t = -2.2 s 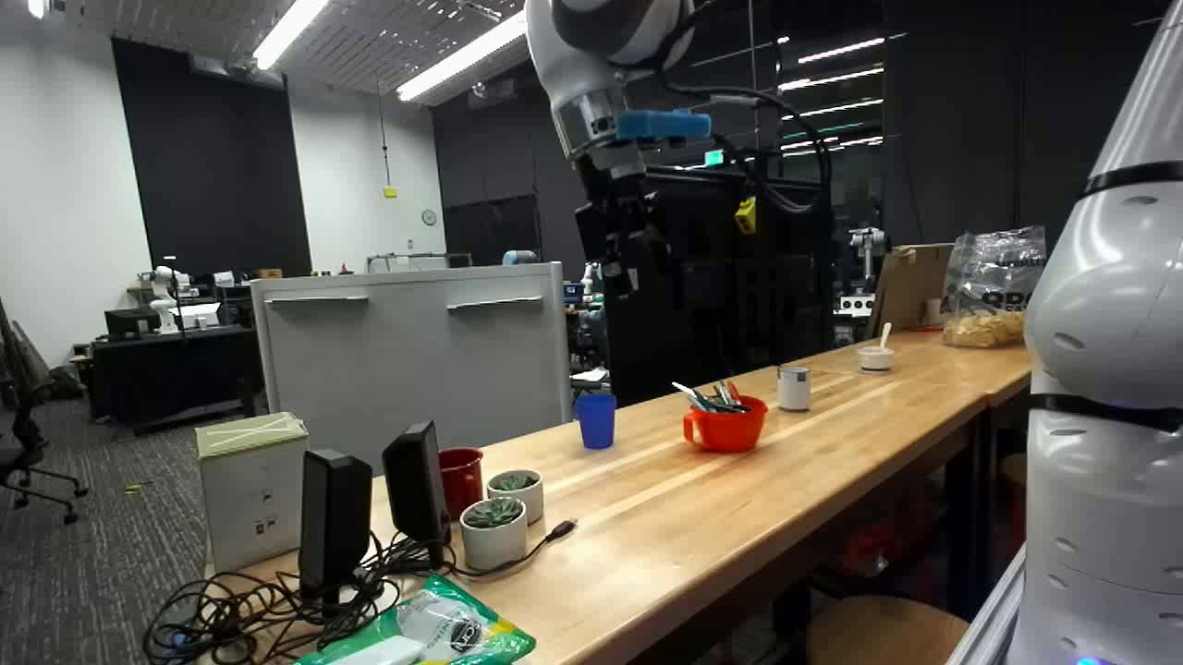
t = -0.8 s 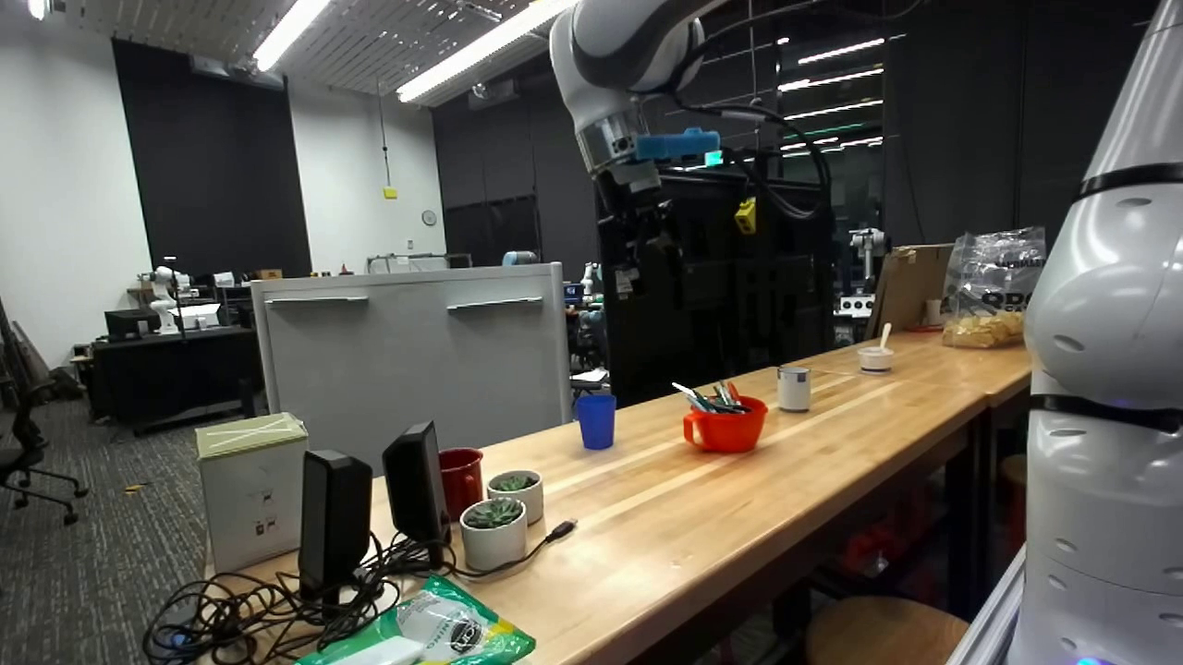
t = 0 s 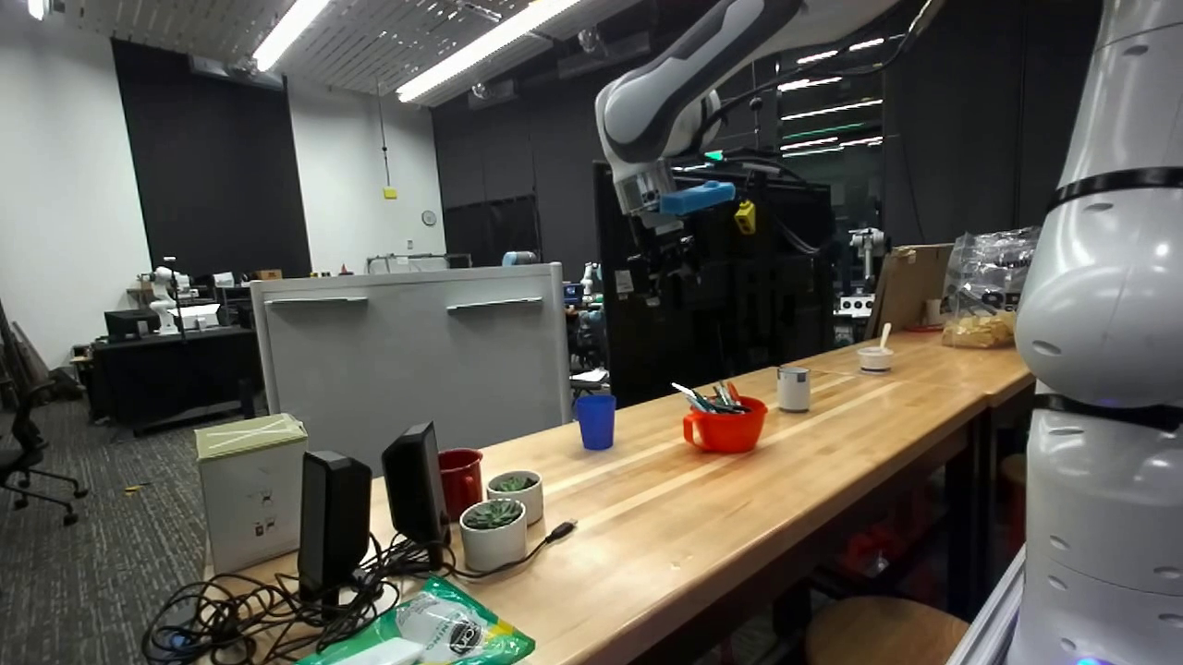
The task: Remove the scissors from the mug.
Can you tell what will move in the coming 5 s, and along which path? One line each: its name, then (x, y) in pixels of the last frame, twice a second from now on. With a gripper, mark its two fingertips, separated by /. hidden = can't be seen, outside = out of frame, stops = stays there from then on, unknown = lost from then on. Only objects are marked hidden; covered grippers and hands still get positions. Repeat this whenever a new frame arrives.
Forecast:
gripper: (695, 304)/(664, 321) (700, 315)/(668, 331) (698, 320)/(666, 336) (691, 329)/(659, 345) (691, 341)/(658, 357) (692, 350)/(660, 368) (700, 357)/(668, 375) (696, 356)/(665, 375) (702, 362)/(671, 377) (705, 376)/(675, 390) (695, 386)/(665, 400)

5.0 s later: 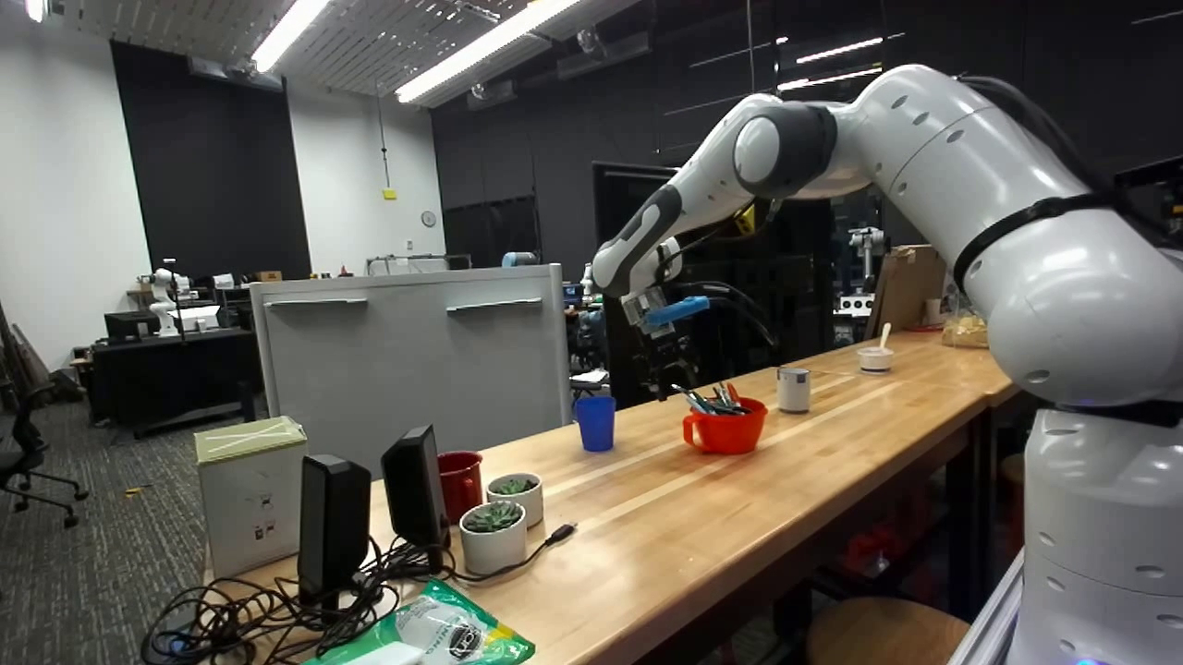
black-handled scissors: (713, 410) (713, 410) (713, 410) (712, 404) (709, 394) (705, 381) (697, 358) (721, 342) (745, 350) (764, 361) (775, 373)
gripper: (695, 386)/(665, 400) (692, 393)/(665, 407) (687, 400)/(676, 405) (687, 395)/(683, 397) (684, 386)/(681, 388) (671, 364)/(668, 367) (665, 342)/(662, 345) (689, 328)/(686, 331) (715, 339)/(712, 342) (733, 350)/(731, 353) (747, 364)/(744, 367)

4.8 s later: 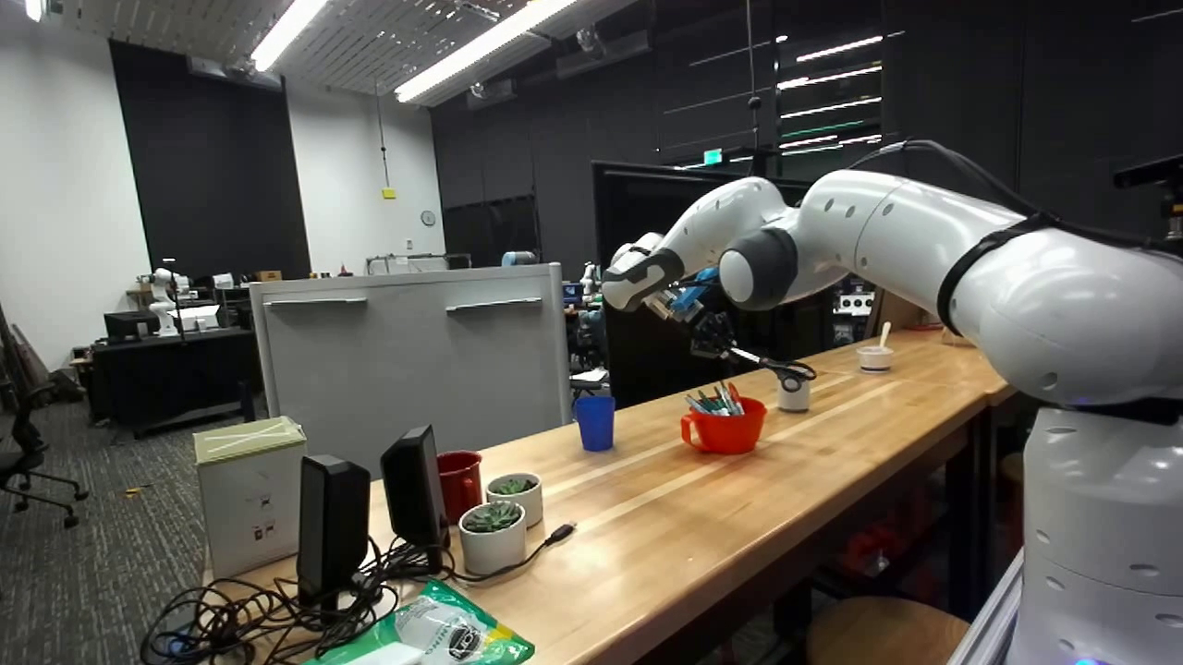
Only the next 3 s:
black-handled scissors: (775, 366) (775, 383) (775, 401) (776, 411) (778, 423) stops
gripper: (743, 358)/(740, 361) (747, 371)/(745, 374) (743, 388)/(741, 391) (746, 392)/(738, 401) (736, 366)/(719, 387) (716, 330)/(696, 351) (697, 320)/(674, 337)

